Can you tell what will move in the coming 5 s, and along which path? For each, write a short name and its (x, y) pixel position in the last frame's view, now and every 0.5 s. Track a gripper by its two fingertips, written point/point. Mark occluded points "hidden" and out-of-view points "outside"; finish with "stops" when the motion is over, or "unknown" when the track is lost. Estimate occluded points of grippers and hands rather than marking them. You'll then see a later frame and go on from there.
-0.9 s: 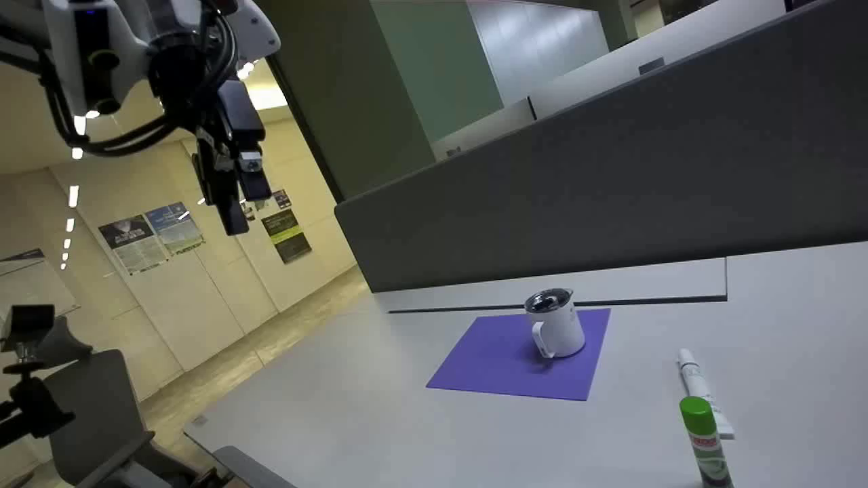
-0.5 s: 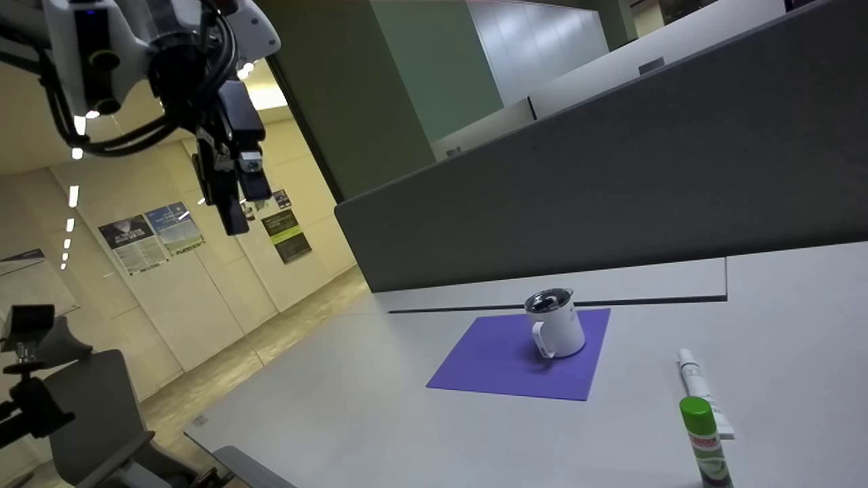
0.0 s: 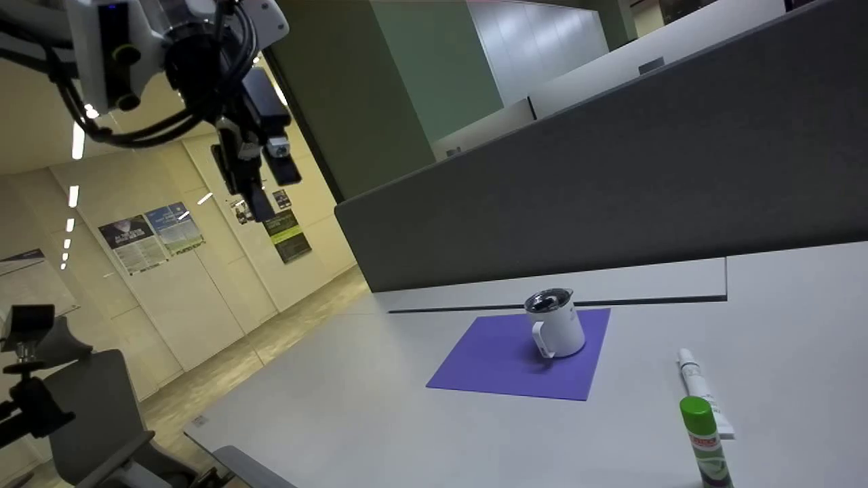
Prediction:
black robot gripper: (266, 220)/(290, 183) (389, 151)/(440, 83) (475, 118)/(545, 48) (486, 117)/(557, 52) (495, 123)/(562, 62) (518, 170)/(566, 129) (540, 218)/(571, 195) (554, 254)/(571, 246) (552, 269)/(563, 263) (549, 284)/(555, 281) (549, 293)/(555, 291)

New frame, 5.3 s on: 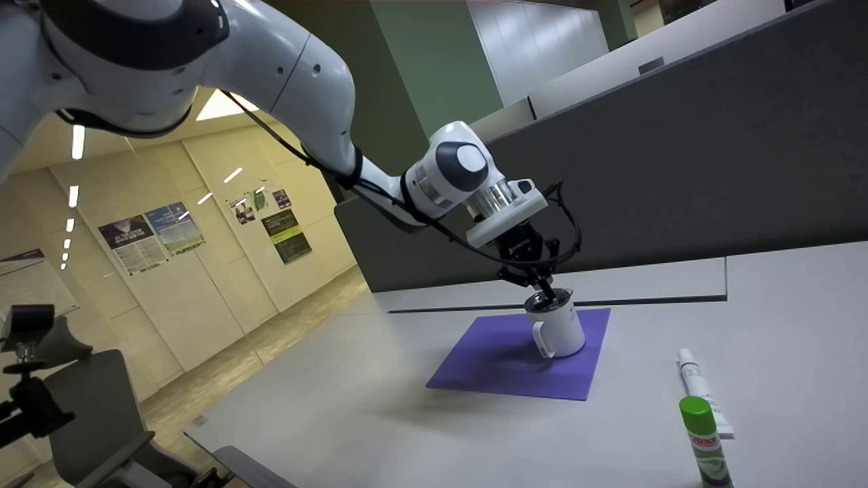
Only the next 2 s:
black robot gripper: (549, 300)/(555, 297) (545, 301)/(551, 298) (544, 281)/(552, 277) (542, 259)/(553, 254) (541, 243)/(553, 237)

